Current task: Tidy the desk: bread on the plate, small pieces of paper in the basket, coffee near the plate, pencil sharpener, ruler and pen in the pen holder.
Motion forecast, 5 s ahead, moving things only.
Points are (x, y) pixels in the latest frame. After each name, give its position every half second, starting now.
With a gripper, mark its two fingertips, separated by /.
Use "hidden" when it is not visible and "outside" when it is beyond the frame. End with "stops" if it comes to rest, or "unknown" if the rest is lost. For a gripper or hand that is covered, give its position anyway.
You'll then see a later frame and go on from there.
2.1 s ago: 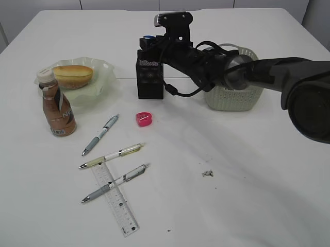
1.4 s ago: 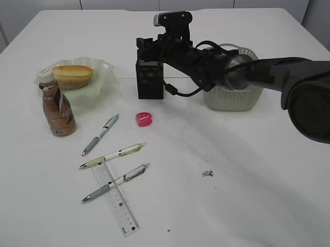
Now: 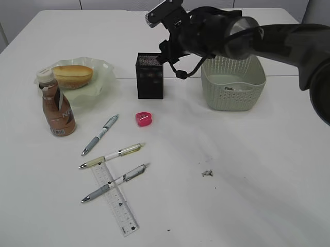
robot's left gripper: outside outside outside outside outside outside (54, 34)/(71, 30) (84, 68)/(100, 66) (120, 89)/(143, 82) (133, 106)/(155, 96) (134, 117)/(155, 108)
robot's right gripper: (167, 51)/(184, 38) (177, 78)/(190, 62) (176, 67)/(197, 55) (145, 34)/(172, 32) (156, 13)/(188, 17) (221, 110)/(252, 105) (236, 132)/(268, 126) (234, 133)/(266, 128) stops

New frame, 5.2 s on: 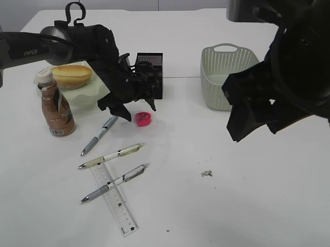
robot's left gripper: (135, 119)/(155, 110) (136, 115)/(156, 105) (137, 121)/(157, 112) (137, 118)/(157, 111) (136, 117)/(157, 111) (135, 118)/(155, 116) (136, 115)/(154, 118) (138, 115)/(155, 120) (140, 115)/(155, 122) (141, 120)/(153, 127) (142, 121)/(151, 126)

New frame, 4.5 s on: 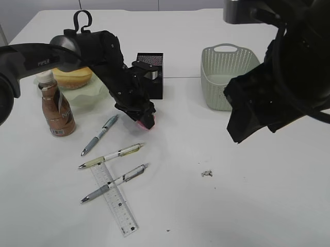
pink pencil sharpener: (145, 121) (145, 120) (145, 120) (145, 120) (143, 113) (141, 105) (136, 78) (122, 60) hidden (124, 28) (131, 30)
robot's left gripper: (141, 120)/(153, 127) (142, 121)/(151, 126) (143, 121)/(151, 126) (142, 123)/(150, 127) (137, 123)/(146, 127) (139, 106)/(150, 108) (136, 81)/(148, 82) (118, 63)/(132, 63) (115, 48)/(129, 49) (116, 34)/(129, 35) (133, 34)/(146, 35)
robot's right gripper: (235, 135)/(264, 126) (235, 135)/(264, 126) (235, 135)/(264, 126) (235, 135)/(264, 126) (235, 135)/(264, 126) (235, 135)/(264, 126) (235, 135)/(264, 126) (235, 135)/(264, 126) (235, 135)/(264, 126) (236, 135)/(265, 125) (241, 133)/(269, 122)

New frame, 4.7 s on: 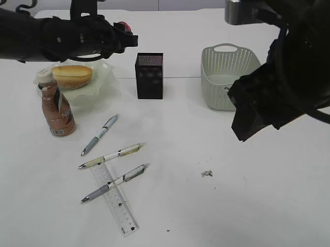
pink pencil sharpener: (124, 28) (136, 31) (147, 34) (149, 39) (149, 43) (149, 47) (150, 52) hidden hidden hidden hidden
robot's left gripper: (120, 36)/(133, 37) (137, 32)/(150, 33) (145, 40)/(156, 41) (146, 45)/(158, 46) (147, 49)/(158, 50) (147, 53)/(159, 54) (145, 53)/(159, 54) (143, 48)/(158, 49) (135, 32)/(151, 34) (105, 39)/(124, 38) (79, 69)/(102, 66)

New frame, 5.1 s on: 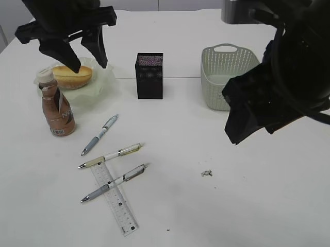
robot's left gripper: (83, 69)/(105, 65) (57, 18)/(83, 10) outside outside outside outside stops
robot's right gripper: (232, 136)/(261, 127) (217, 146)/(248, 138) (144, 187)/(177, 172) (80, 176)/(114, 164) (71, 188)/(101, 175) (90, 195)/(116, 181) (94, 199)/(119, 185) (90, 197)/(115, 184) (91, 200)/(115, 187) (96, 204)/(120, 190) (99, 209)/(122, 195)

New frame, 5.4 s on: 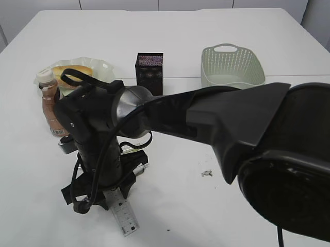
clear plastic ruler: (114, 199) (105, 185) (96, 172) (87, 158) (79, 127) (75, 76) (93, 51) (113, 27) (132, 12) (145, 19) (144, 31)
robot's right gripper: (102, 207)/(119, 197) (100, 201)/(113, 193) (85, 182)/(99, 175) (75, 167)/(89, 158) (66, 133)/(81, 124) (70, 88)/(84, 77) (92, 26)/(106, 18) (109, 14)/(121, 8) (117, 9)/(128, 5) (133, 14)/(143, 10) (134, 20)/(144, 16)

